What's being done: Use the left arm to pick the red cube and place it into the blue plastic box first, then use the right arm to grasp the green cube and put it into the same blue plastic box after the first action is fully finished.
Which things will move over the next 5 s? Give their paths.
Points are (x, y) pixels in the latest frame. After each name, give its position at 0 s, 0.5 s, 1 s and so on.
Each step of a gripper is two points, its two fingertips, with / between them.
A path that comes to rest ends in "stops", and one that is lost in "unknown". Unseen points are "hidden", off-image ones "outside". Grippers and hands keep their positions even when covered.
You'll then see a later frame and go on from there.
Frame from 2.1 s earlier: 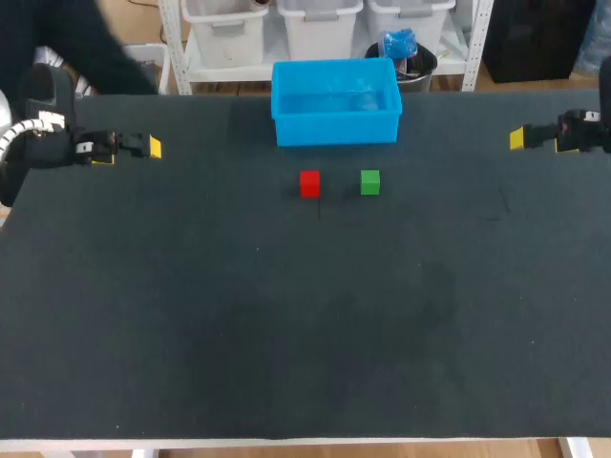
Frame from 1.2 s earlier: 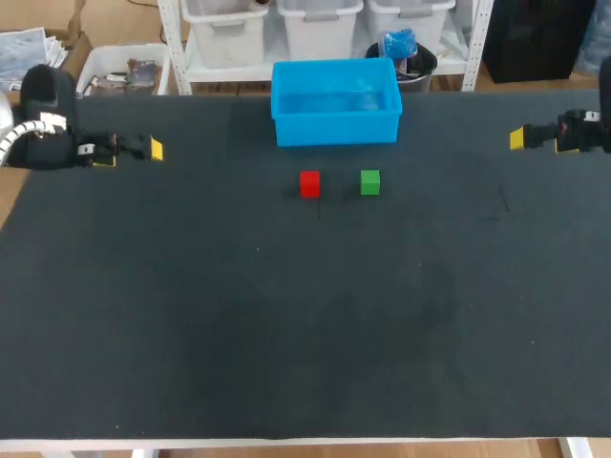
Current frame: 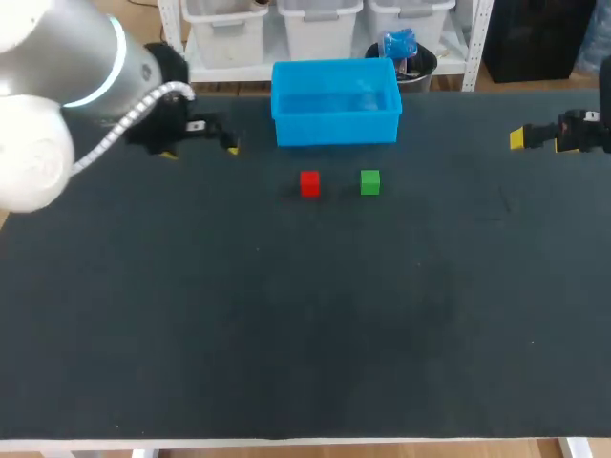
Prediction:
red cube: (309, 184) (309, 184) (309, 184) (309, 184) (309, 184) (309, 184) (309, 184) (309, 184) (313, 184) (310, 148) (308, 109)
robot's left gripper: (176, 154)/(230, 150) (234, 155)/(289, 150) (253, 150)/(307, 147) (262, 156)/(316, 155) (279, 167)/(332, 165) (277, 177)/(329, 174) (282, 185)/(332, 182) (281, 187)/(331, 185) (302, 187)/(319, 187) (299, 150)/(316, 150) (299, 97)/(318, 98)

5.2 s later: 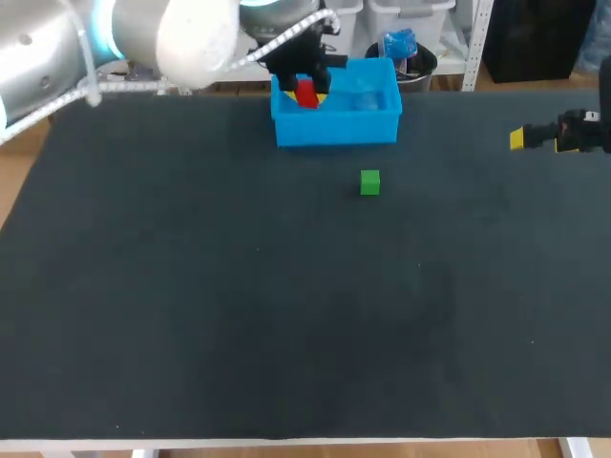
red cube: (306, 94) (296, 100) (294, 95) (298, 82) (308, 66) (309, 66) (311, 68) (313, 72) (313, 88) (320, 106) (324, 109)
robot's left gripper: (297, 97)/(315, 98) (286, 101)/(304, 103) (284, 103)/(302, 106) (291, 72)/(308, 75) (301, 67)/(316, 70) (301, 66)/(316, 69) (302, 64)/(316, 68) (309, 72)/(322, 76) (307, 91)/(320, 94) (303, 92)/(326, 99) (301, 62)/(339, 73)

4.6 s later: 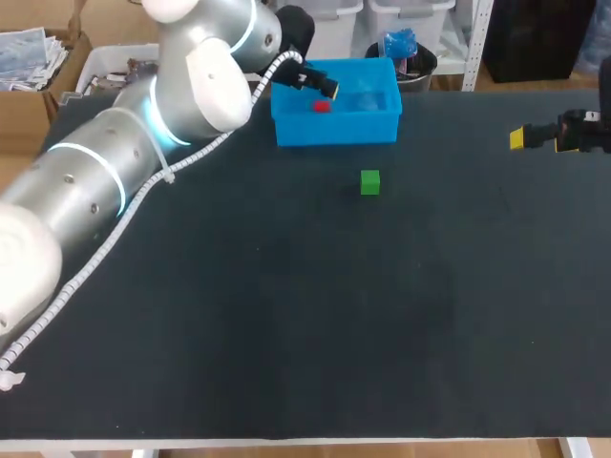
robot's left gripper: (302, 88)/(330, 96) (298, 60)/(336, 71) (284, 74)/(321, 87) (234, 116)/(269, 133) (183, 149)/(214, 170) (171, 147)/(201, 169) stops
robot's right gripper: (511, 144)/(553, 147) (511, 144)/(553, 147) (511, 144)/(553, 147) (511, 144)/(553, 147) (511, 144)/(553, 147) (502, 147)/(544, 145) (430, 147)/(479, 142) (418, 146)/(469, 138) (412, 150)/(468, 147) (363, 159)/(416, 149) (353, 154)/(407, 152)

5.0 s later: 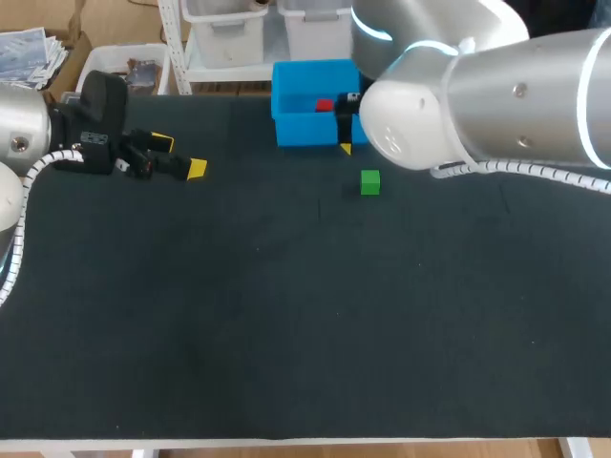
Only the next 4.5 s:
green cube: (370, 182) (370, 182) (370, 182) (370, 182) (371, 182) (374, 172) (375, 133) (373, 114) (372, 96) (374, 80)
robot's right gripper: (353, 154)/(407, 152) (350, 169)/(403, 166) (350, 187)/(401, 184) (348, 187)/(398, 184) (352, 189)/(393, 186) (366, 187)/(383, 185) (365, 131)/(383, 130) (356, 104)/(374, 103) (360, 106)/(378, 105) (363, 87)/(381, 86)

